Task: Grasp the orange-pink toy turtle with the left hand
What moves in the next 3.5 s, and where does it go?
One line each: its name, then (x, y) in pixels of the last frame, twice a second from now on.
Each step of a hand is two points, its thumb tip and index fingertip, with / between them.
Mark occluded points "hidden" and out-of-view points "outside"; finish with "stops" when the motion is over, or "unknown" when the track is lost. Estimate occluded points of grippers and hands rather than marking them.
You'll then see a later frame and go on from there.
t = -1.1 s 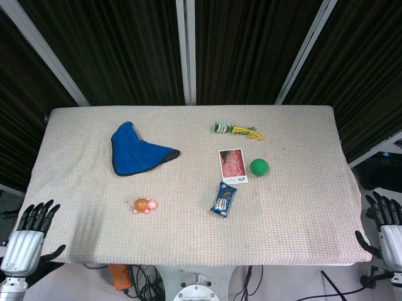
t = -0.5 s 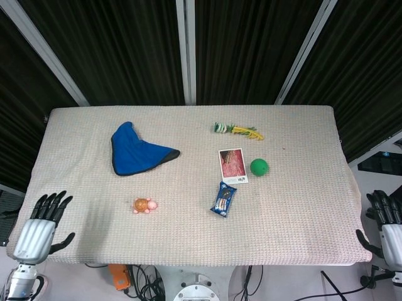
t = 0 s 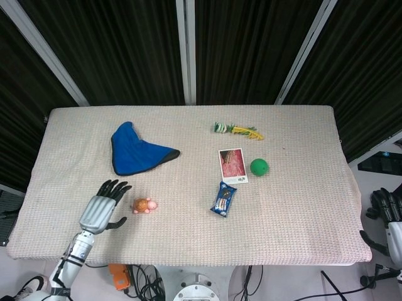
left robot hand: (126, 218)/(131, 187) (135, 216)/(141, 191) (138, 213)/(143, 198) (141, 211)/(144, 201) (141, 210)/(145, 197) (143, 212)/(147, 197) (144, 211)/(144, 202) (143, 211)/(143, 203)

